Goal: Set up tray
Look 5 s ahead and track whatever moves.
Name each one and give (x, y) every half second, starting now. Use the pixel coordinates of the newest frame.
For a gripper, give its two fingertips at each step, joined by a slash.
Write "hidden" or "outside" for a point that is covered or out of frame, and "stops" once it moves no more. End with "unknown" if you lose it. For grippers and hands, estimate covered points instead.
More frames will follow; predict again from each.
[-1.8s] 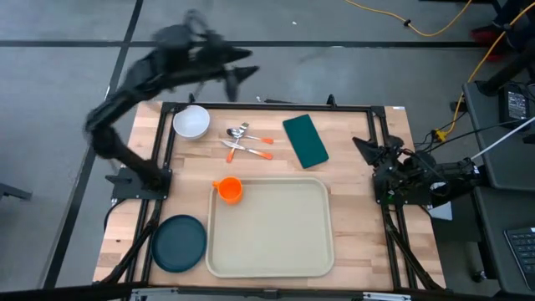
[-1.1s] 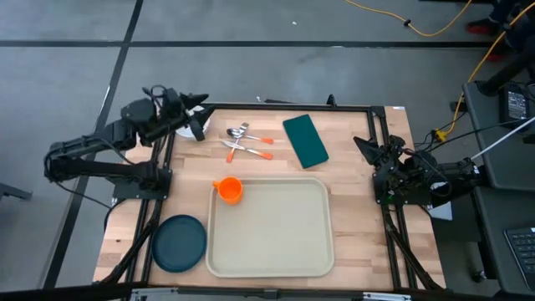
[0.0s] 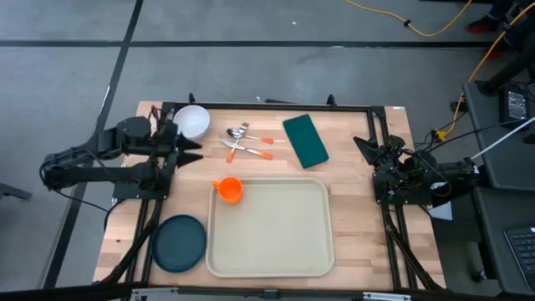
robot's left gripper: (202, 149)/(203, 158) (190, 178)/(190, 189) (185, 169)/(187, 181) (184, 169)/(185, 181) (187, 192)/(183, 204) (186, 210)/(181, 221) (183, 211)/(180, 222) (183, 212)/(180, 222) (180, 223)/(180, 223) stops

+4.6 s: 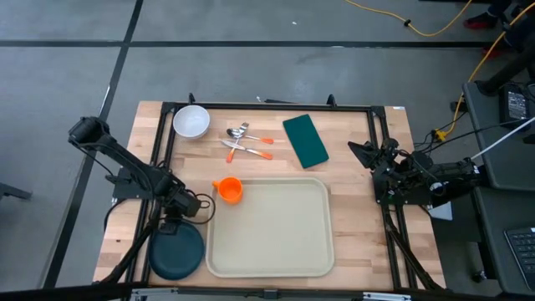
dark teal plate: (176, 251) (178, 250) (187, 246) (202, 245) (216, 248) (230, 251) (234, 251) (232, 250) (231, 249) stops
robot's left gripper: (177, 224)/(177, 224) (179, 225)/(179, 225) (189, 220)/(189, 220) (202, 218)/(202, 218) (209, 225)/(209, 225) (222, 230)/(222, 230) (226, 226)/(226, 226) (224, 225)/(224, 225) (223, 225)/(223, 226) (225, 221)/(225, 222) (224, 221)/(225, 223)

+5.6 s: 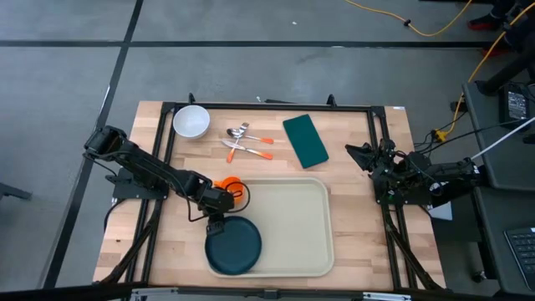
robot's left gripper: (224, 221)/(224, 225) (224, 218)/(225, 226) (213, 214)/(214, 221) (217, 158)/(220, 164) (213, 140)/(217, 145) (215, 133)/(220, 138) (207, 126)/(213, 132) (190, 119)/(198, 129) (193, 129)/(199, 139) stops
robot's right gripper: (348, 150)/(346, 146) (348, 150)/(346, 146) (348, 150)/(346, 146) (348, 151)/(346, 147) (352, 147)/(350, 142) (353, 136)/(354, 131) (343, 131)/(346, 126) (336, 132)/(339, 128) stops

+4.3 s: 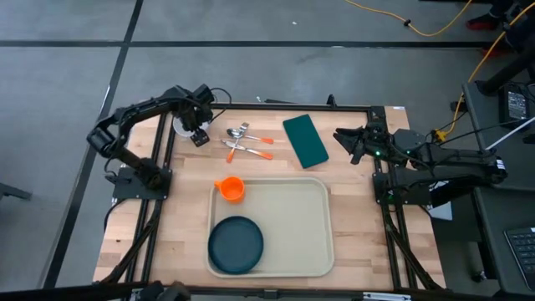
white bowl: (191, 122) (191, 121) (185, 122) (188, 114) (209, 129) (226, 173) (234, 209) (238, 221) (236, 230) (233, 238) (232, 242)
robot's left gripper: (194, 131)/(199, 140) (192, 130)/(199, 138) (195, 135)/(195, 135) (191, 128)/(191, 128) (215, 140)/(215, 140) (220, 204)/(220, 204) (220, 224)/(220, 224) (226, 250)/(226, 250) (223, 252)/(223, 252) (218, 256)/(218, 256) (220, 257)/(218, 260)
robot's right gripper: (333, 134)/(336, 130) (333, 134)/(336, 129) (333, 134)/(336, 129) (333, 134)/(336, 130) (333, 134)/(336, 130) (333, 134)/(336, 130) (332, 140)/(336, 137) (330, 146)/(333, 142) stops

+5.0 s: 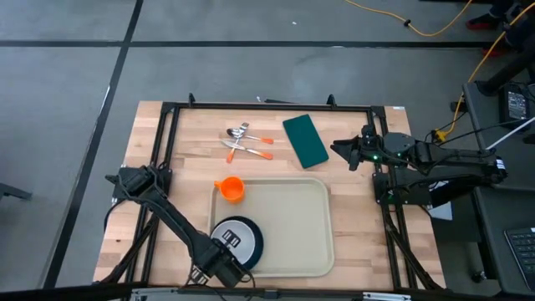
robot's left gripper: (220, 257)/(218, 260) (222, 255)/(217, 262) (236, 239)/(233, 249) (232, 186)/(236, 192) (214, 167)/(214, 167) (186, 136)/(186, 136) (183, 150)/(183, 150) (191, 164)/(191, 164) (225, 150)/(225, 150) (218, 137)/(218, 137) (216, 146)/(216, 146)
robot's right gripper: (330, 146)/(333, 142) (330, 146)/(333, 142) (328, 154)/(330, 149) (326, 157)/(325, 149) (326, 159)/(325, 151) (328, 155)/(326, 148) (329, 144)/(328, 138) (329, 143)/(328, 137) (329, 143)/(328, 137) (328, 144)/(328, 138) (317, 149)/(318, 143)

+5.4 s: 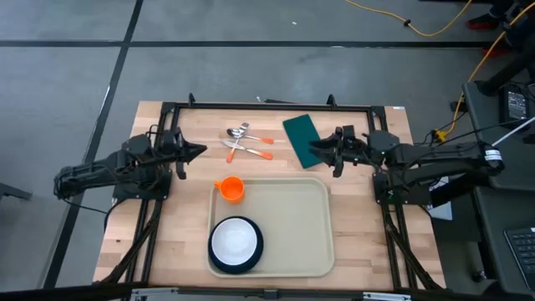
robot's left gripper: (207, 148)/(207, 148) (207, 147)/(207, 147) (203, 137)/(203, 137) (203, 135)/(203, 135) (216, 125)/(217, 126) (235, 109)/(237, 112) (231, 110)/(233, 112) (226, 114)/(228, 116) stops
robot's right gripper: (308, 149)/(309, 143) (293, 150)/(295, 144) (289, 142)/(291, 137) (286, 137)/(290, 131) (289, 115)/(295, 106) (298, 120)/(304, 110) (308, 122)/(317, 117) (316, 136)/(326, 135) (308, 146)/(317, 147) (308, 146)/(318, 147) (323, 153)/(334, 155)

